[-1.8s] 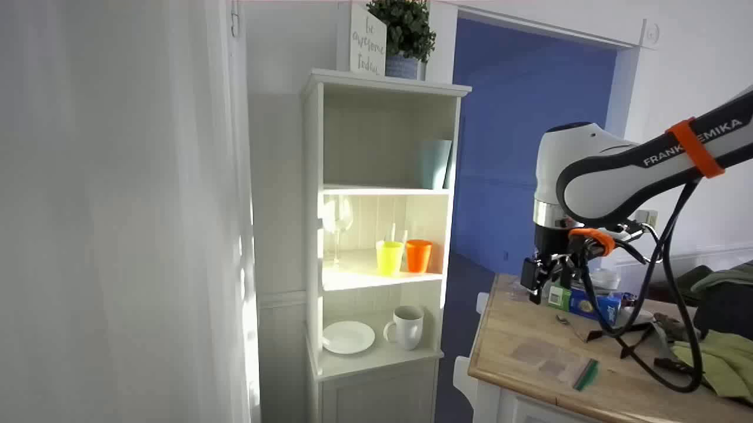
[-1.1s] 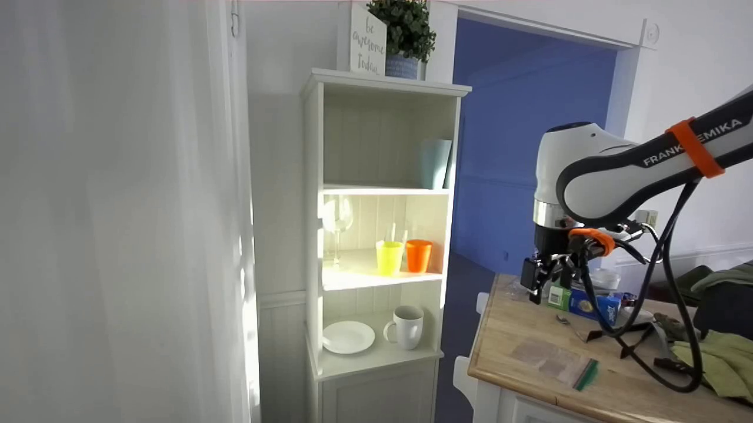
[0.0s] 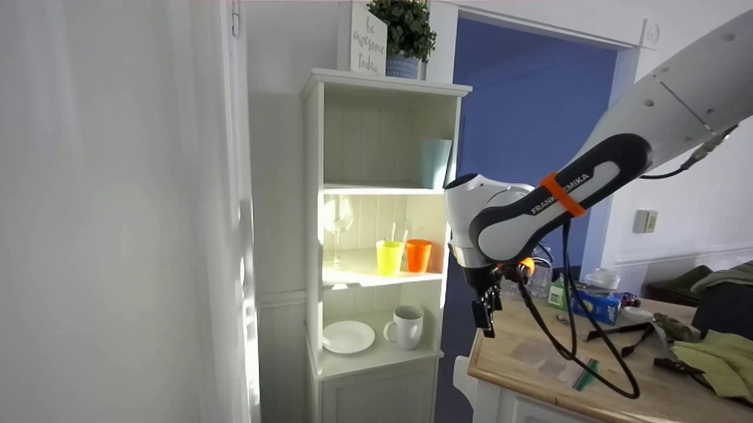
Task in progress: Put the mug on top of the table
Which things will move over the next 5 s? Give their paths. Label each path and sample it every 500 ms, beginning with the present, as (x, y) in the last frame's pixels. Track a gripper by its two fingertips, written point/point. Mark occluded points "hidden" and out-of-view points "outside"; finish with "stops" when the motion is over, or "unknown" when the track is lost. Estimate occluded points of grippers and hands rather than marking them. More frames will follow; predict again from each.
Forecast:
gripper: (498, 309)/(490, 334) (461, 319)/(463, 348) (461, 320)/(463, 349) (444, 316)/(447, 343) (429, 320)/(435, 347) (420, 317)/(427, 345) (414, 318)/(420, 346) (411, 315)/(414, 344) (413, 333)/(415, 350) (411, 345)/(411, 348) (408, 352)/(408, 355)

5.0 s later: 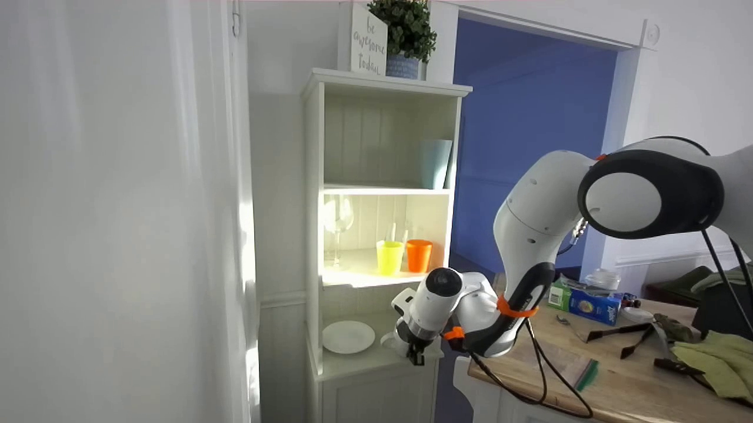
white mug: (404, 336) (412, 342) (429, 330) (451, 311) (492, 274) (532, 261) (555, 254) (559, 264) (555, 282) (544, 292) (542, 300)
gripper: (408, 352)/(408, 355) (414, 361)/(414, 364) (435, 368)/(435, 371) (441, 317)/(440, 319) (489, 272)/(487, 273) (528, 261)/(526, 261) (549, 252)/(547, 252) (552, 266)/(549, 267) (546, 283)/(543, 283) (534, 294)/(532, 294) (533, 301)/(531, 302)

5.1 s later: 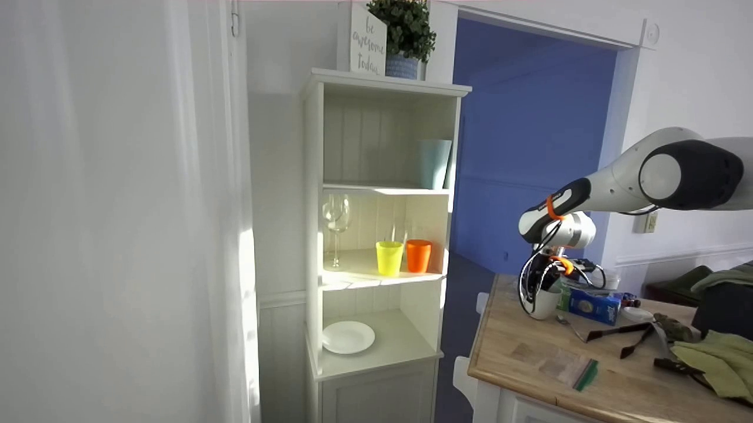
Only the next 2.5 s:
gripper: (533, 302)/(531, 302) (536, 303)/(534, 303) (541, 298)/(531, 300) (533, 285)/(512, 289) (538, 276)/(513, 284) (537, 267)/(512, 280)

